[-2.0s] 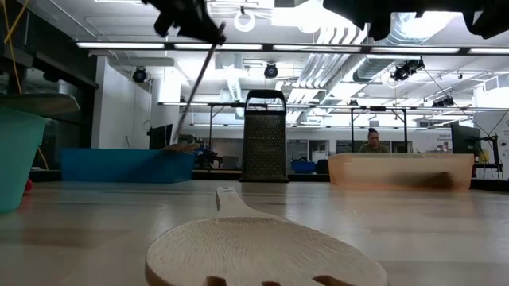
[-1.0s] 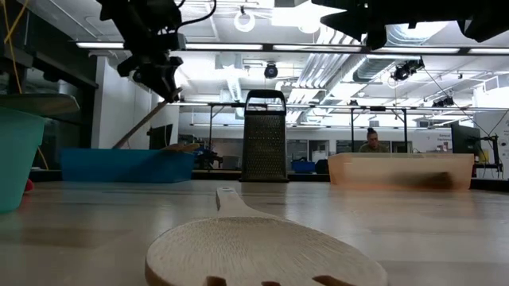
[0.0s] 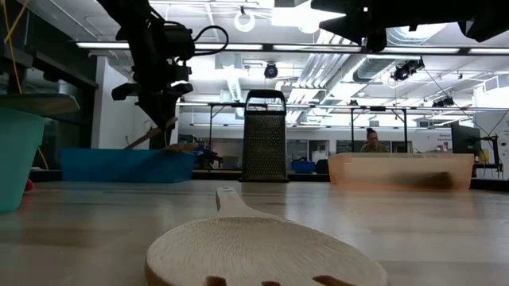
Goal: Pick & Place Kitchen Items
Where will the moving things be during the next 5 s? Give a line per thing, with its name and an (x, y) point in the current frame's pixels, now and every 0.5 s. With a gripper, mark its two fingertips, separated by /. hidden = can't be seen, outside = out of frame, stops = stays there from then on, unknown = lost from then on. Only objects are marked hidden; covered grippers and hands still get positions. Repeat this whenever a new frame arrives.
wooden salad fork: (261, 245) (261, 245) (261, 245) (261, 245) (261, 245) (261, 245) (269, 244) (279, 242) (289, 239) stops
robot's left gripper: (170, 126)/(164, 128) (171, 126)/(163, 128) (180, 116)/(174, 118) (200, 98)/(189, 100) (223, 92)/(208, 96) (237, 148)/(199, 160) (250, 173)/(214, 187) (245, 182)/(214, 192) (216, 155)/(183, 156) (189, 184)/(153, 186) (192, 189)/(156, 191)
robot's right gripper: (312, 6)/(319, 24) (312, 6)/(319, 24) (312, 6)/(319, 25) (311, 14)/(318, 33) (315, 7)/(321, 26) (317, 5)/(321, 26) (320, 9)/(323, 31) (325, 7)/(327, 30) (327, 5)/(330, 29) stops

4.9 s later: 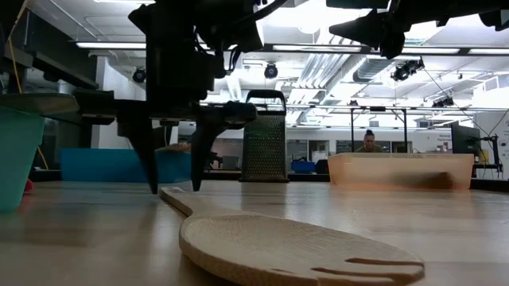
wooden salad fork: (289, 239) (287, 239) (285, 240) (286, 206) (294, 140) (297, 113) (299, 96) (300, 80) (301, 77) (362, 165) (378, 188)
robot's left gripper: (194, 188)/(158, 191) (191, 199)/(154, 202) (174, 212)/(159, 212) (182, 183)/(168, 184) (205, 116)/(195, 119) (229, 70)/(223, 74) (229, 61)/(224, 66) (229, 61)/(224, 66) (230, 61)/(225, 66) (226, 65)/(226, 65) (223, 69)/(223, 69)
robot's right gripper: (328, 3)/(330, 28) (328, 4)/(330, 29) (328, 5)/(330, 30) (331, 0)/(332, 27) outside/(331, 27) outside/(313, 10) (274, 34)/(287, 24) (278, 78)/(290, 65) (285, 80)/(291, 74) (288, 83)/(288, 83) (316, 100)/(316, 100)

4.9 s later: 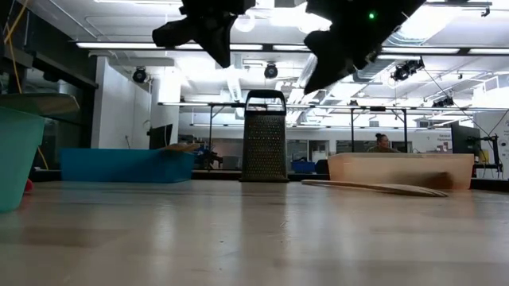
wooden salad fork: (378, 188) (378, 188) (378, 188) (378, 188) (378, 188) (377, 188) (376, 188) (378, 189) (375, 146) (363, 68) (366, 46)
robot's left gripper: (224, 66)/(224, 66) (214, 93)/(214, 93) (203, 110)/(203, 110) (203, 94)/(203, 94) (202, 95)/(202, 95) (201, 96)/(201, 96) (200, 97)/(200, 97) (195, 99)/(195, 99) (199, 98)/(199, 98) (239, 68)/(239, 68) outside
robot's right gripper: (304, 89)/(304, 89) (358, 136)/(358, 136) (370, 161)/(383, 158) (359, 173)/(373, 171) (355, 178)/(369, 177) (353, 190)/(367, 188) (364, 194)/(369, 194) (361, 191)/(365, 191) (341, 140)/(345, 141) (336, 52)/(339, 55) outside

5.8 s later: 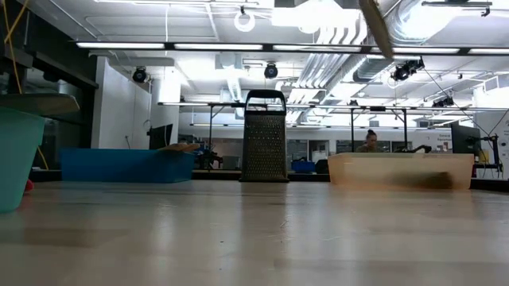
wooden salad fork: (369, 13) (351, 17) (352, 17) (337, 23) (258, 52) (209, 76) (159, 101) (143, 120) (136, 129) (150, 153) (150, 153)
robot's left gripper: outside outside outside outside outside (221, 17)/(218, 18) (192, 66)/(189, 66) (178, 90)/(174, 91) (169, 104)/(164, 104) (169, 104)/(161, 105) (147, 69)/(147, 69)
robot's right gripper: outside outside outside outside outside outside outside/(332, 13) (318, 9)/(323, 25) (312, 16)/(317, 32) (313, 14)/(316, 32) (319, 31)/(323, 48)

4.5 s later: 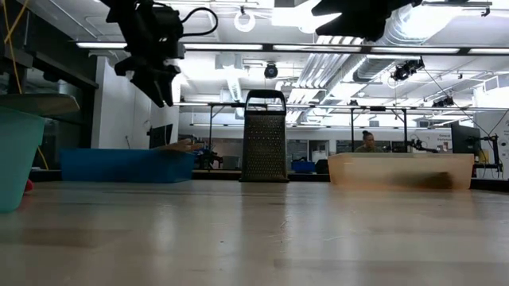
red spatula with wooden handle: (16, 186) (16, 186) (16, 186) (16, 186) (16, 186) (16, 186) (20, 168) (26, 146) (30, 116) hidden hidden
robot's left gripper: (169, 104)/(161, 105) (147, 69)/(147, 69) (82, 33)/(82, 33) outside outside outside outside outside outside outside outside
robot's right gripper: (313, 14)/(316, 32) (319, 31)/(323, 48) (321, 34)/(326, 53) (325, 40)/(330, 59) (326, 39)/(330, 59) (326, 39)/(330, 59) (326, 39)/(330, 59) (328, 36)/(330, 57) stops

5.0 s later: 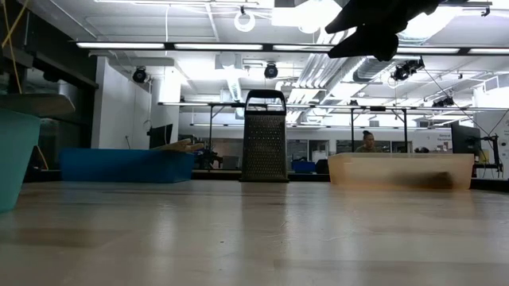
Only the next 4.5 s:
red spatula with wooden handle: hidden hidden hidden hidden (18, 178) (18, 178) (18, 178) (24, 168) (43, 138) (62, 109)
robot's right gripper: (327, 32)/(329, 55) (327, 33)/(329, 55) (327, 33)/(329, 55) (327, 32)/(329, 55) (305, 32)/(303, 55) (305, 37)/(303, 59) (307, 36)/(303, 59) (307, 36)/(303, 59) (307, 36)/(303, 59) (310, 32)/(303, 57)

